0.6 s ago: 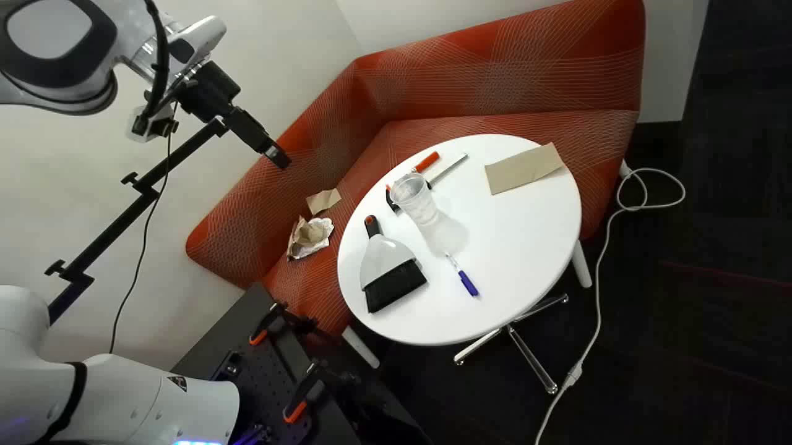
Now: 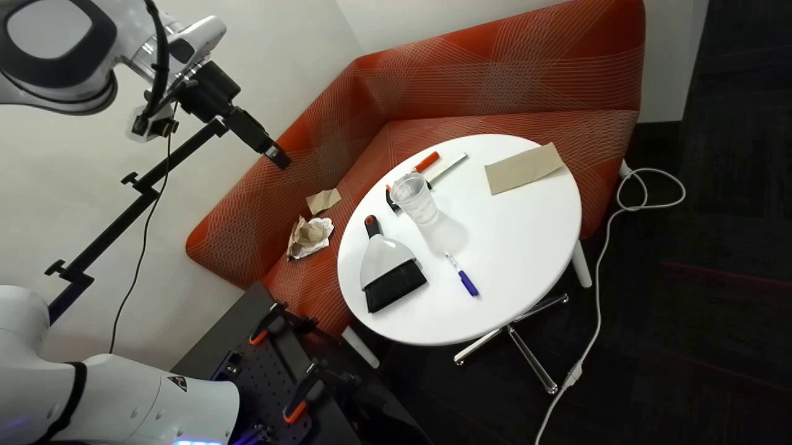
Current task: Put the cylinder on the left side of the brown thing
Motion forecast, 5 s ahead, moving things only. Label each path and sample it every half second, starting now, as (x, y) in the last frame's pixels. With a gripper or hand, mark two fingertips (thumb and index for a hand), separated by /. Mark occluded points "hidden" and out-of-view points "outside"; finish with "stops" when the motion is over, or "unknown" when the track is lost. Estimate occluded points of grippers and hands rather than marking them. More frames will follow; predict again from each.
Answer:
clear plastic cylindrical container: (415, 199) (415, 199) (415, 199) (415, 199) (415, 199) (415, 199) (415, 199) (415, 199) (418, 181) (422, 159) (436, 142)
gripper: (289, 164)/(282, 156) (312, 164)/(301, 155) (370, 181)/(351, 171) (402, 190)/(379, 182) (415, 187)/(391, 180) (419, 199)/(396, 190) (426, 203)/(403, 194) (423, 204)/(413, 200) (418, 197)/(417, 196) (423, 166)/(422, 165) (442, 120)/(440, 119)

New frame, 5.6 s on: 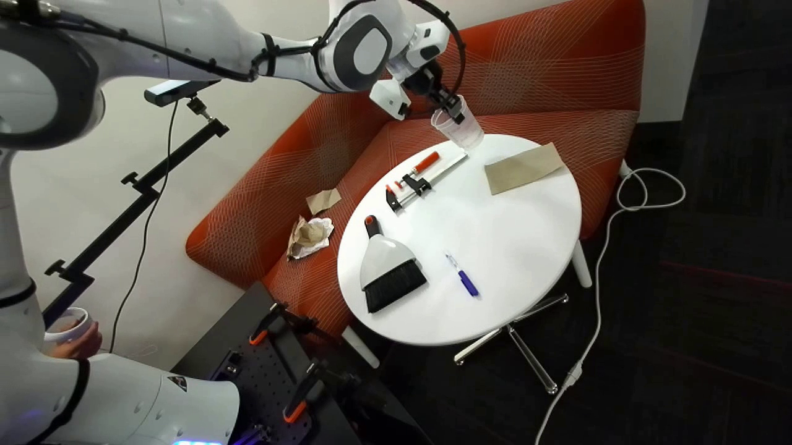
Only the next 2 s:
clear plastic cylindrical container: (458, 125) (464, 130) (470, 135) (470, 140) (469, 146)
white tape roll: (67, 328) (75, 331) (84, 335) hidden hidden
human hand: (97, 323)/(100, 335) (103, 327)/(107, 339) (109, 331)/(114, 344) (77, 334)/(80, 344) (45, 336)/(47, 344)
gripper: (461, 120)/(461, 120) (470, 132)/(469, 131) (475, 132)/(474, 131) (475, 137)/(474, 136) (479, 136)/(467, 129)

